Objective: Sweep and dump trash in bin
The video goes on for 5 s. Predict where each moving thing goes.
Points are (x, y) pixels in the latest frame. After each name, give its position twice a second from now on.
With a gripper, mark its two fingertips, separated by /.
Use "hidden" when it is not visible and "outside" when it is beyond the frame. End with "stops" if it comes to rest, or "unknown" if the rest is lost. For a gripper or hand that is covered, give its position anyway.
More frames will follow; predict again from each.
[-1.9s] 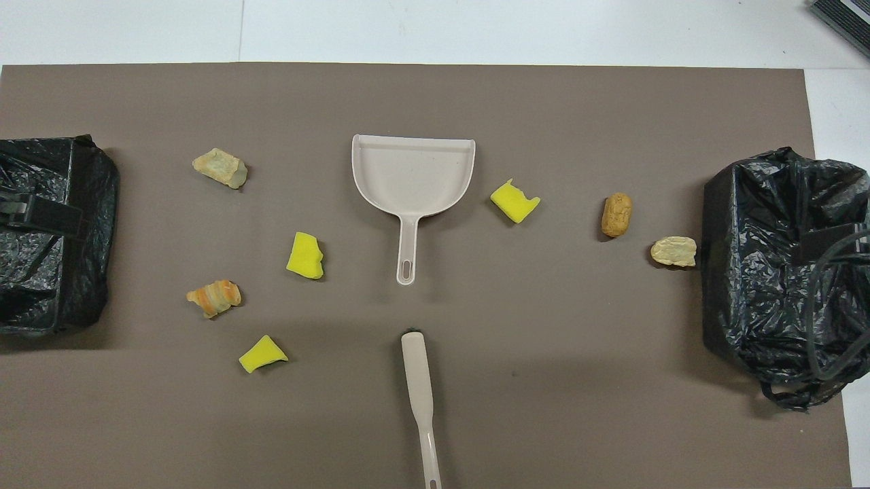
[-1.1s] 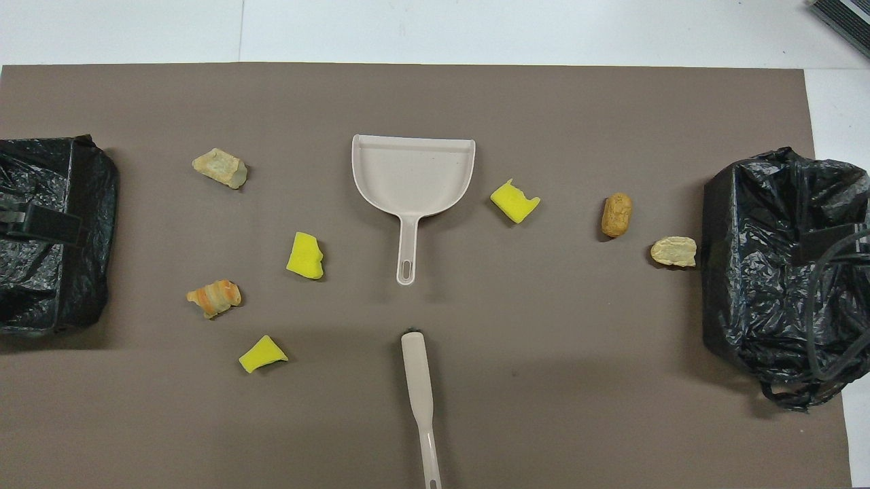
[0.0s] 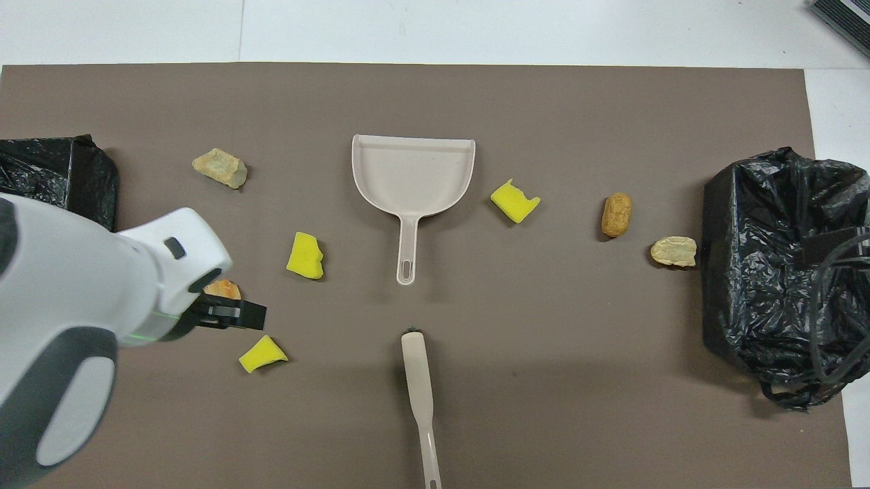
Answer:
beige hand brush: (421, 412) (421, 412) (421, 412) (421, 412) (410, 402) (354, 343) (313, 307) (284, 330) (254, 333) (234, 326) (236, 328)
yellow sponge piece: (304, 255) (304, 255) (304, 255) (304, 255) (304, 255) (304, 255) (306, 255) hidden hidden (248, 288) (256, 294)
robot's left gripper: (249, 316)/(181, 309) (369, 374)/(307, 374) (439, 439)/(384, 443) (449, 450)/(400, 453) (425, 441)/(411, 442) (366, 370)/(351, 370) (314, 329)/(300, 330) (296, 359)/(281, 360) (254, 376)/(238, 379) (228, 357)/(212, 357) (223, 362)/(208, 361)
robot's right gripper: outside/(801, 260) (812, 247)/(739, 237) (711, 212)/(645, 200) (608, 212)/(549, 196) (545, 217)/(490, 198) (507, 224)/(455, 204) (478, 243)/(427, 228) (447, 262)/(397, 250) (442, 253)/(391, 247) (438, 256)/(393, 253) (423, 262)/(396, 261)

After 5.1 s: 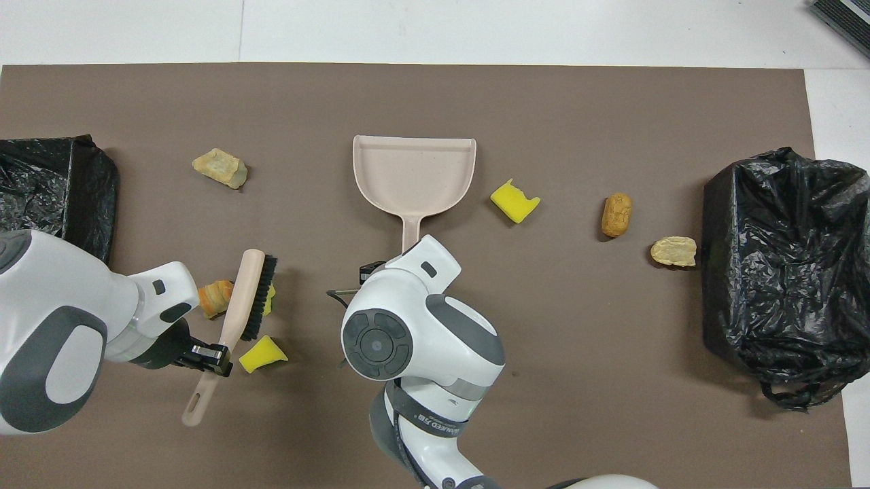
beige dustpan: (413, 190) (417, 187) (444, 175) (464, 183) (450, 232) (460, 263) (461, 276) (458, 281) (457, 291) stops
beige hand brush: (238, 330) (241, 323) (231, 302) (217, 266) (200, 211) (178, 142) (195, 175) (219, 268) (225, 289) (197, 294) (161, 308)
yellow sponge piece: (260, 297) (270, 290) (258, 271) (242, 234) (226, 177) (200, 115) (217, 152) (234, 230) (247, 258) stops
pale bread chunk: (220, 168) (220, 168) (220, 168) (220, 168) (220, 168) (220, 168) (229, 187) (265, 278) (275, 298) stops
robot's left gripper: (225, 366)/(212, 364) (228, 360)/(218, 358) (217, 336)/(207, 335) (210, 307)/(200, 306) (193, 252)/(181, 250) (167, 170)/(154, 165) (183, 215)/(171, 209) (194, 315)/(183, 309) (214, 325)/(201, 321) (184, 333)/(170, 331) (159, 340)/(144, 341)
robot's right gripper: (418, 261)/(401, 261) (421, 261)/(403, 261) (475, 235)/(456, 238) (519, 233)/(503, 246) (521, 245)/(514, 263) (545, 250)/(544, 269) (540, 252)/(542, 271) (536, 254)/(538, 273) (540, 265)/(543, 284) stops

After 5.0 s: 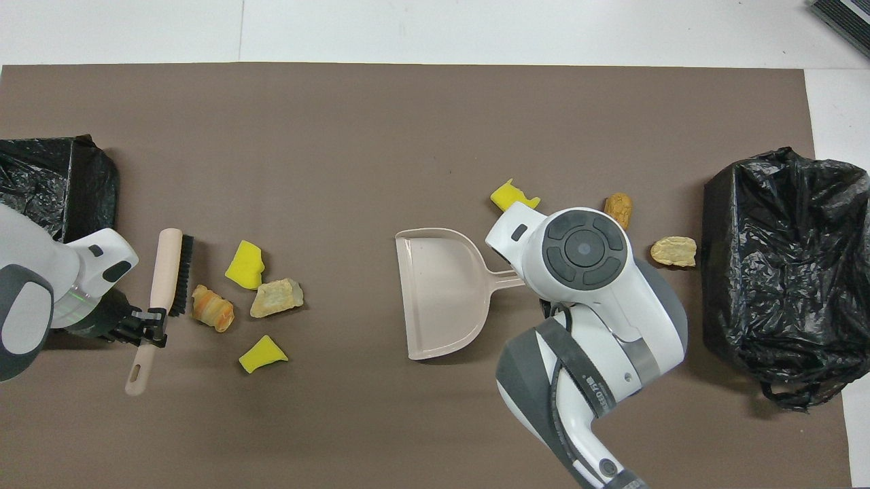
beige hand brush: (160, 307) (186, 326) (260, 317) (339, 330) (403, 342) (392, 362) (335, 386) (255, 407) (240, 415) (298, 388) (381, 364)
yellow sponge piece: (245, 265) (246, 264) (290, 253) (369, 262) (432, 262) (451, 262) stops
yellow sponge wedge: (262, 355) (262, 355) (262, 355) hidden hidden (262, 355) hidden hidden (269, 351) (311, 334) (394, 302)
pale bread chunk: (276, 297) (277, 297) (313, 296) (390, 307) (448, 307) (464, 306) stops
orange striped croissant piece: (213, 308) (220, 307) (285, 308) (360, 319) (422, 330) (413, 342) (385, 348) (385, 348) (385, 348) (387, 345) (416, 329)
robot's left gripper: (160, 339)/(145, 340) (193, 355)/(179, 358) (266, 347)/(252, 347) (343, 356)/(329, 356) (422, 374)/(408, 375) (404, 392)/(389, 395) (352, 410)/(337, 416) (276, 430)/(261, 439) (262, 447)/(247, 456) (320, 410)/(306, 417) (405, 380)/(392, 386)
robot's right gripper: (540, 264)/(543, 282) (536, 276)/(537, 294) (536, 277)/(537, 295) (536, 277)/(537, 295) (537, 278)/(538, 296) (541, 281)/(541, 299) stops

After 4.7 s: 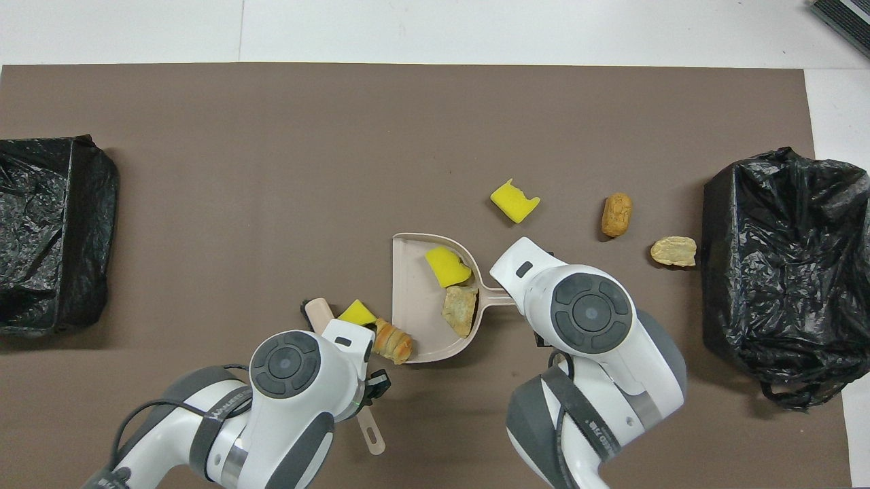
beige dustpan: (449, 297) (449, 297) (456, 291) (459, 284) (459, 283) (464, 278) (536, 266) (633, 252) (763, 249) (847, 265) (864, 277)
beige hand brush: (344, 372) (414, 358) (436, 369) (417, 381) (400, 390) (380, 419) (405, 435) (421, 445) stops
yellow sponge piece: (447, 266) (449, 266) (455, 258) (453, 250) (451, 247) (455, 242) (524, 229) (617, 213) (745, 210) (827, 227) (826, 237)
yellow sponge wedge: (355, 318) (427, 289) (437, 290) (421, 288) (416, 287) (421, 284) (490, 274) (581, 259) (703, 255) (780, 271) (783, 282)
pale bread chunk: (459, 310) (461, 309) (469, 301) (468, 295) (466, 292) (473, 288) (546, 278) (641, 267) (772, 265) (847, 281) (827, 292)
orange striped croissant piece: (391, 341) (438, 319) (452, 323) (446, 314) (443, 314) (449, 311) (518, 303) (608, 292) (730, 289) (806, 304) (799, 318)
robot's left gripper: (367, 397)/(354, 403) (432, 383)/(418, 387) (453, 399)/(439, 402) (429, 411)/(414, 414) (413, 423)/(397, 426) (396, 456)/(379, 459) (420, 474)/(405, 477) (440, 488)/outside (436, 487)/outside (441, 459)/(395, 463) (349, 336)/(292, 337)
robot's right gripper: (536, 285)/(536, 303) (537, 285)/(537, 303) (543, 283)/(542, 301) (544, 277)/(544, 296) (544, 274)/(544, 292) (556, 268)/(556, 287) (629, 259)/(631, 280) (754, 239)/(753, 260) outside outside outside

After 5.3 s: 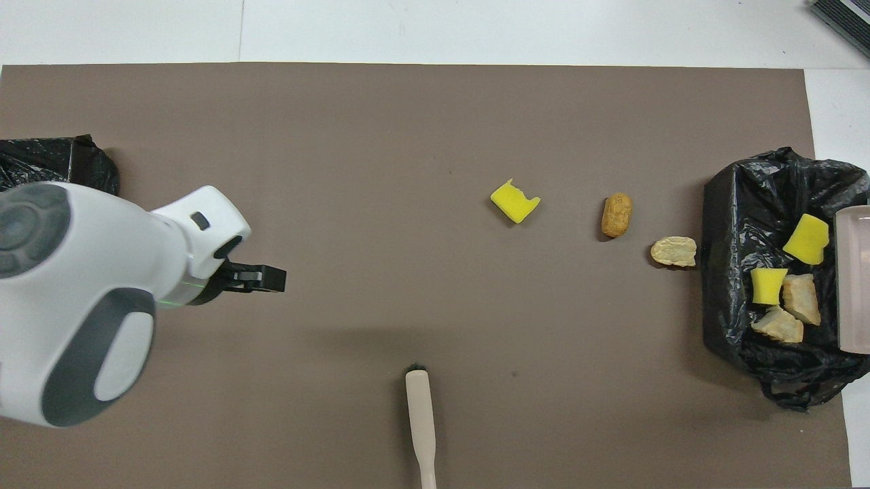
beige dustpan: (863, 280) (839, 256) (746, 217) (638, 199) (533, 195) (451, 193) (418, 206) (412, 208) stops
robot's left gripper: (271, 281)/(210, 279) (178, 253)/(108, 245) (164, 249)/(95, 243) (147, 238)/(75, 228) (120, 239)/(46, 230) (115, 243)/(40, 236) (105, 242)/(30, 236) (107, 247)/(32, 241) (110, 252)/(36, 245) (221, 236)/(153, 230) (370, 226)/(316, 227)
robot's right gripper: outside outside outside (739, 252)/(721, 265) (588, 263)/(568, 270) (483, 261)/(465, 266) (432, 282)/(415, 284) (427, 283)/(407, 284) (444, 277)/(391, 280) (516, 251)/(458, 257) (587, 233)/(530, 246)

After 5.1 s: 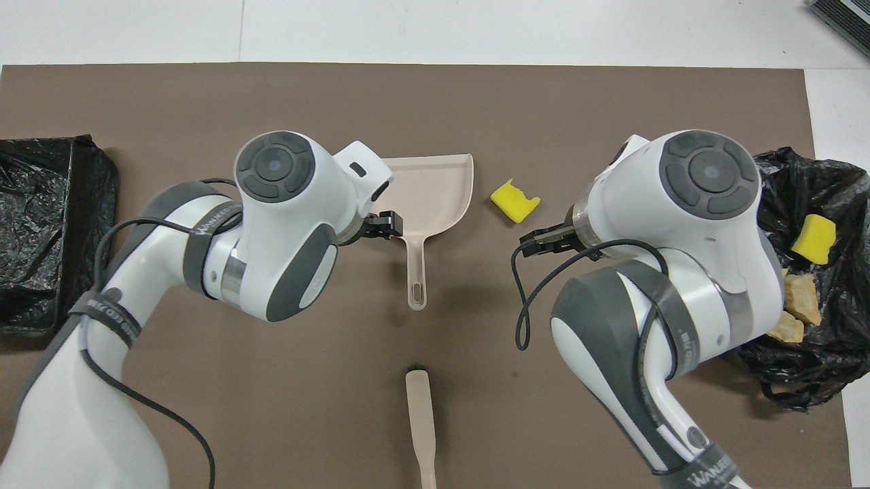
beige dustpan: (412, 209) (412, 209) (412, 209) (409, 209) (374, 172) (367, 193) (356, 214) (349, 222) (358, 222) (371, 221) (389, 217)
beige hand brush: (423, 448) (423, 448) (423, 448) (423, 448) (423, 448) (423, 448) (423, 448) (423, 448) (426, 439) (431, 425) (488, 357)
robot's left gripper: (382, 229)/(328, 231) (430, 252)/(380, 254) (430, 256)/(394, 258) (418, 257)/(402, 258) (350, 226)/(334, 219) (310, 226)/(302, 211) (297, 237)/(293, 220) (282, 237)/(279, 221) (298, 243)/(295, 227) (311, 245)/(306, 229) (336, 240)/(331, 225)
robot's right gripper: (594, 233)/(536, 245) (616, 236)/(559, 251) (613, 241)/(557, 256) (608, 256)/(552, 271) (587, 293)/(533, 309) (515, 348)/(459, 358) (462, 420)/(406, 419) (456, 477)/(404, 473) (445, 476)/(416, 474) (435, 456)/(420, 454) (508, 373)/(492, 372)

